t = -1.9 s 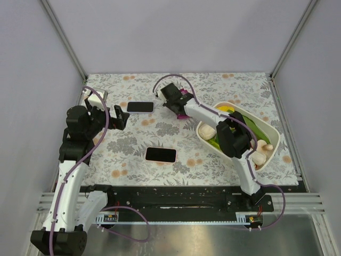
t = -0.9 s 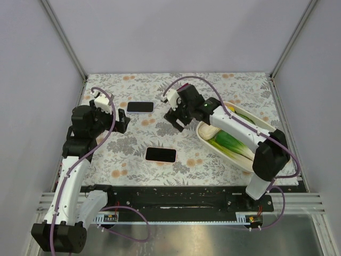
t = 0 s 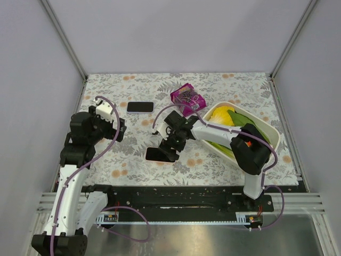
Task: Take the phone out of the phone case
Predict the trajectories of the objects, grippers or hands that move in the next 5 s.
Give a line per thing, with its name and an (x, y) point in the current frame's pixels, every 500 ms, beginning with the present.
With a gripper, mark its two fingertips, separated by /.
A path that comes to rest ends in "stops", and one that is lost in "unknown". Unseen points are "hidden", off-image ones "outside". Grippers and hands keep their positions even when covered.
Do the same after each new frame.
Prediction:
phone in pink case: (161, 155) (161, 155) (161, 155) (160, 155) (160, 155) (160, 155) (160, 155) (165, 154) (167, 154) stops
left gripper: (127, 127)/(120, 118) (128, 127)/(121, 118) (128, 128)/(121, 118) (128, 128)/(121, 118) (128, 128)/(121, 118) (128, 127)/(121, 117) (129, 127)/(122, 117) (135, 130)/(127, 115) (141, 134)/(133, 115) (144, 135)/(135, 116) (143, 136)/(134, 116)
right gripper: (160, 149)/(175, 161) (160, 151)/(174, 163) (158, 153)/(172, 164) (156, 155)/(170, 165) (155, 156)/(169, 166) (153, 158)/(169, 168) (153, 157)/(169, 167) (156, 156)/(173, 166) (157, 155)/(175, 165) stops

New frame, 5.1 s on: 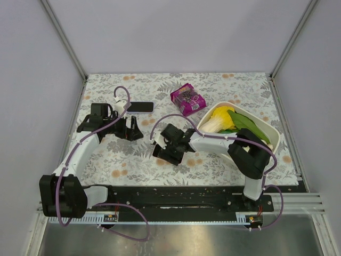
phone in pink case: (168, 154) (167, 156) (167, 156) (167, 155) (168, 151) (162, 138) (161, 134) (161, 133) (161, 133) (161, 133) (160, 135)
left gripper: (143, 137)/(134, 116) (143, 137)/(134, 117) (143, 138)/(134, 117) (143, 138)/(134, 117) (144, 138)/(134, 117) (148, 133)/(136, 111) (153, 129)/(140, 106) (155, 129)/(142, 107) (156, 129)/(143, 107) (156, 129)/(143, 109) (155, 132)/(142, 114)
right gripper: (158, 156)/(177, 165) (159, 159)/(177, 167) (158, 158)/(177, 166) (159, 156)/(177, 165) (159, 152)/(178, 162) (156, 141)/(174, 152) (155, 137)/(173, 148) (155, 136)/(173, 148) (155, 135)/(173, 147) (155, 137)/(173, 149) (158, 140)/(174, 149)

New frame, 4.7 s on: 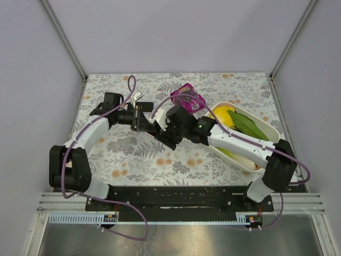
phone in pink case: (161, 134) (159, 136) (157, 139) (155, 141) (154, 144) (155, 145) (157, 144) (160, 143) (162, 143) stops
left gripper: (156, 130)/(143, 110) (153, 134)/(142, 117) (150, 137)/(141, 123) (147, 141)/(139, 129) (144, 144)/(139, 135) (146, 145)/(140, 136) (149, 144)/(143, 136) (152, 141)/(147, 134) (154, 139)/(149, 131) (154, 131)/(150, 126) (153, 122)/(151, 119)
right gripper: (156, 138)/(174, 150) (159, 142)/(174, 149) (163, 147)/(174, 148) (167, 151)/(174, 148) (170, 155)/(174, 147) (170, 154)/(172, 147) (172, 154)/(174, 148) (175, 156)/(176, 149) (177, 158)/(178, 151) (177, 167)/(178, 161) (176, 178)/(178, 174)

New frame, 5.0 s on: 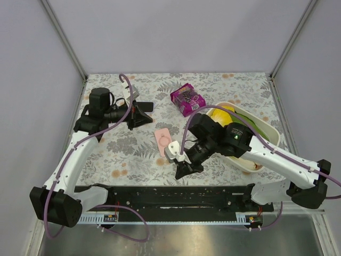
phone in pink case: (164, 142) (164, 142) (164, 142) (165, 142) (165, 142) (165, 142) (167, 144) (171, 146) (173, 148) (170, 145) (164, 140)
left gripper: (153, 121)/(151, 118) (149, 128)/(143, 118) (147, 131)/(139, 117) (146, 131)/(138, 118) (144, 131)/(137, 118) (143, 131)/(136, 118) (143, 130)/(136, 117) (144, 128)/(136, 115) (145, 128)/(138, 113) (151, 130)/(141, 112) (158, 129)/(147, 108)
right gripper: (176, 179)/(178, 174) (164, 149)/(176, 160) (158, 138)/(173, 155) (155, 138)/(169, 155) (152, 137)/(164, 154) (149, 137)/(160, 154) (151, 138)/(162, 155) (156, 141)/(169, 157) (159, 143)/(174, 159) (159, 140)/(173, 156) (156, 135)/(170, 152)

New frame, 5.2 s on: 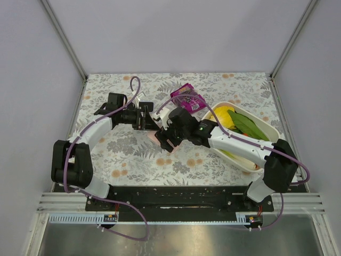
phone in pink case: (164, 140) (165, 137) (167, 134) (164, 137) (160, 137) (154, 135) (148, 128) (148, 118) (158, 119) (167, 118) (171, 118)
left gripper: (160, 129)/(148, 108) (160, 130)/(149, 111) (160, 131)/(151, 115) (162, 134)/(159, 129) (157, 137)/(155, 133) (151, 137)/(149, 133) (147, 131)/(144, 127) (147, 123)/(145, 119) (159, 124)/(156, 122) (167, 122)/(164, 124) (170, 120)/(168, 123)
right gripper: (156, 135)/(170, 152) (157, 134)/(171, 150) (159, 132)/(172, 147) (161, 128)/(175, 143) (157, 127)/(172, 145) (161, 133)/(176, 146) (165, 136)/(179, 141) (166, 118)/(179, 121) (166, 110)/(177, 112) (164, 110)/(172, 111) (163, 113)/(171, 113)

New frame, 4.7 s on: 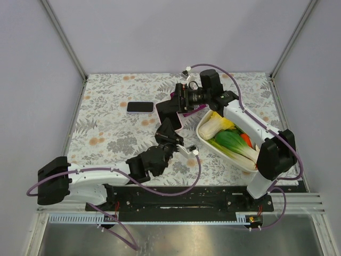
phone in pink case: (169, 116) (173, 119) (173, 119) (175, 120) (180, 121) (184, 123) (186, 127) (184, 133) (184, 135) stops
left gripper: (168, 118)/(165, 121) (173, 122)/(170, 124) (173, 122)/(170, 124) (171, 120)/(181, 133) (169, 121)/(166, 116) (167, 123)/(150, 98) (165, 129)/(153, 106) (172, 133)/(167, 117) (175, 131)/(172, 121) stops
right gripper: (162, 111)/(170, 111) (164, 115)/(171, 114) (166, 117)/(172, 114) (168, 119)/(173, 115) (176, 120)/(179, 114) (183, 120)/(186, 113) (181, 127)/(185, 120) (177, 134)/(182, 127) (176, 137)/(182, 130) stops

